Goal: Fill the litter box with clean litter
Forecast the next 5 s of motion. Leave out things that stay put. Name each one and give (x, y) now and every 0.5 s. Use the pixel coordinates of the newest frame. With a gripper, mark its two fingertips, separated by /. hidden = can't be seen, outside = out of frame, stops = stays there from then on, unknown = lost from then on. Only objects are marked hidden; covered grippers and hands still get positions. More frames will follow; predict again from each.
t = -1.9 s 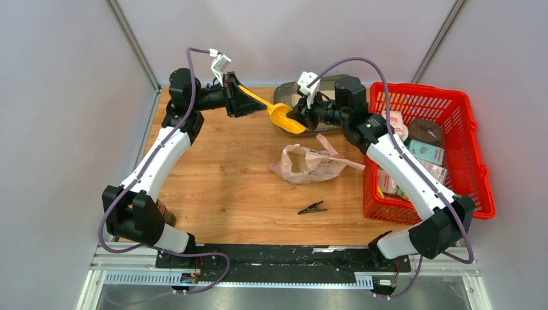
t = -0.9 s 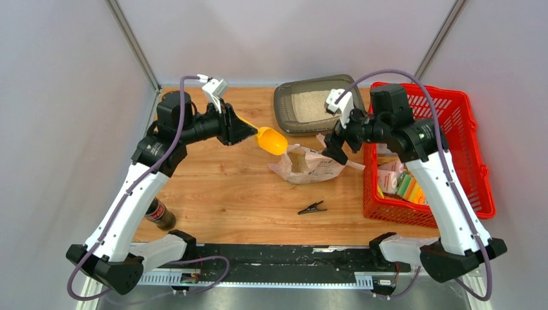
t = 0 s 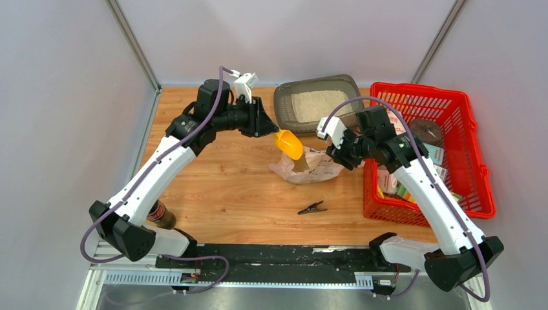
yellow plastic scoop: (286, 141) (291, 144) (292, 149) (295, 147) (303, 143) (298, 137) (289, 134) (288, 130) (286, 127) (282, 123) (280, 108)
pink litter bag: (310, 164) (308, 162) (308, 159) (311, 157) (319, 155) stops
robot's left gripper: (275, 127)/(279, 128) (285, 131)/(290, 132) (288, 135)/(293, 136) (293, 139)/(298, 140) (300, 142)/(304, 141) (290, 131)/(293, 130) (275, 128)/(277, 126) (274, 121)/(276, 118) (271, 118)/(273, 116) (264, 114)/(266, 111) (258, 107)/(260, 103)
robot's right gripper: (334, 160)/(338, 150) (335, 153)/(335, 153) (331, 150)/(331, 150) (332, 148)/(332, 148) (336, 146)/(336, 145) (346, 140)/(347, 140) (343, 142)/(357, 129) (344, 140)/(364, 122) (348, 139)/(370, 120) stops

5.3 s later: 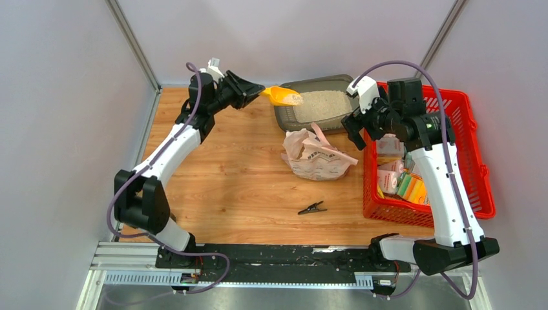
yellow plastic scoop: (279, 95) (290, 87) (289, 95) (277, 106) (280, 128) (293, 138) (297, 143) (299, 147) (310, 144) (314, 137) (304, 135)
pink litter bag: (318, 155) (318, 155) (318, 155) (318, 155) (318, 155) (318, 155) (319, 156) (320, 155) (327, 155) stops
robot's left gripper: (261, 89)/(263, 86) (280, 88)/(284, 86) (285, 75)/(289, 76) (250, 77)/(255, 79) (268, 120)/(272, 121) (289, 125)/(294, 126) (293, 132)/(298, 132) (304, 139)/(309, 140) (314, 141)/(318, 140) (313, 132)/(316, 130) (292, 125)/(295, 122)
robot's right gripper: (350, 137)/(372, 117) (352, 137)/(374, 117) (353, 137)/(374, 117) (353, 140)/(375, 119) (352, 139)/(375, 119) (354, 142)/(377, 122) (353, 142)/(376, 122) (352, 143)/(374, 123) (353, 148)/(374, 129) (354, 145)/(375, 125) (355, 144)/(376, 123)

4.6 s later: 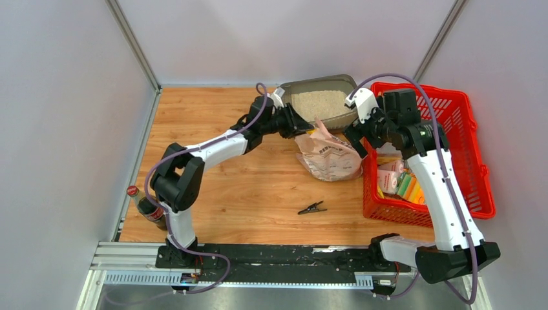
yellow plastic scoop: (314, 136) (302, 134) (299, 128) (295, 127) (290, 128) (290, 119) (292, 104) (290, 86) (285, 80) (283, 89) (290, 120)
robot's left gripper: (310, 128)/(313, 126) (291, 124)/(293, 122) (285, 120)/(286, 118) (282, 120)/(283, 117) (275, 120)/(276, 117) (272, 117)/(273, 114) (276, 96)/(277, 93) (278, 80)/(280, 78) (284, 78)/(288, 79) (261, 66)/(266, 67) (275, 112)/(279, 112)
robot's right gripper: (354, 145)/(375, 125) (355, 143)/(376, 122) (358, 142)/(379, 121) (362, 145)/(383, 123) (362, 144)/(383, 122) (363, 144)/(383, 121) (365, 143)/(386, 121) (367, 143)/(389, 121) (365, 139)/(387, 117) (368, 128)/(392, 107) (368, 122)/(396, 104)

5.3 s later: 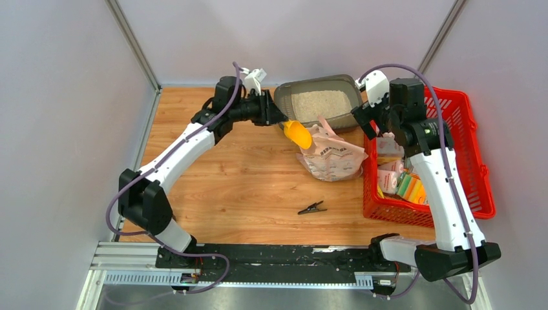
yellow plastic scoop: (295, 132) (304, 138) (310, 141) (314, 144) (318, 142) (315, 137) (303, 133) (298, 132) (296, 129) (294, 127) (291, 126)
robot's left gripper: (285, 118)/(288, 118) (302, 127)/(307, 127) (312, 136)/(316, 137) (320, 142)/(324, 141) (320, 141)/(324, 139) (310, 130)/(313, 128) (294, 122)/(296, 120) (285, 122)/(286, 120) (283, 118)/(284, 116) (279, 117)/(280, 115) (276, 115)/(277, 113)
robot's right gripper: (369, 124)/(396, 105) (367, 127)/(393, 108) (364, 129)/(389, 111) (363, 133)/(388, 114) (363, 136)/(387, 117) (365, 135)/(389, 115) (372, 137)/(396, 116) stops

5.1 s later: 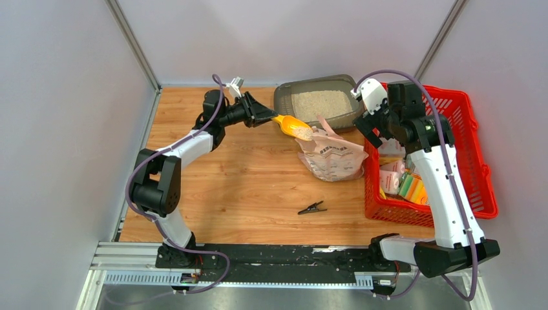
yellow plastic scoop: (290, 126) (290, 126) (291, 124) (291, 118) (293, 103) (292, 89) (287, 82) (278, 91) (270, 130) (269, 167) (266, 169)
robot's left gripper: (275, 115)/(277, 113) (275, 115)/(277, 113) (275, 114)/(276, 111) (275, 114)/(276, 111) (278, 89)/(279, 86) (283, 84)/(285, 82) (276, 73)/(279, 73) (288, 71)/(292, 73) (247, 114)/(250, 115) (260, 155)/(263, 154) (254, 150)/(259, 149)
robot's right gripper: (374, 134)/(399, 113) (375, 134)/(399, 113) (375, 134)/(399, 112) (377, 132)/(401, 110) (378, 133)/(401, 110) (380, 133)/(403, 110) (380, 132)/(403, 110) (376, 129)/(400, 107) (373, 144)/(396, 122) (361, 146)/(383, 124) (360, 149)/(382, 127)

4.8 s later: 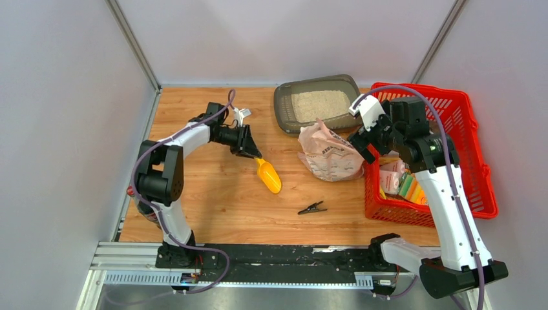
yellow plastic scoop: (267, 173) (263, 161) (256, 161) stops
pink litter bag: (331, 153) (331, 153) (331, 153) (331, 153) (331, 153) (331, 153) (331, 153) (329, 155) (328, 157) (325, 157) (304, 164)
robot's left gripper: (259, 157)/(261, 156) (245, 142)/(253, 141) (266, 132)/(272, 142) (291, 129)/(295, 140) (301, 133)/(304, 145) (304, 140)/(305, 143) (289, 137)/(289, 137) (285, 139)/(287, 151) (299, 133)/(301, 147) (298, 140)/(298, 140) (274, 155)/(274, 155)
robot's right gripper: (361, 149)/(383, 127) (354, 151)/(374, 128) (337, 155)/(352, 131) (337, 149)/(349, 129) (341, 149)/(350, 134) (342, 148)/(350, 135) (343, 143)/(344, 143) (339, 148)/(339, 148) (340, 148)/(340, 148) (341, 145)/(341, 145) (321, 151)/(321, 150)

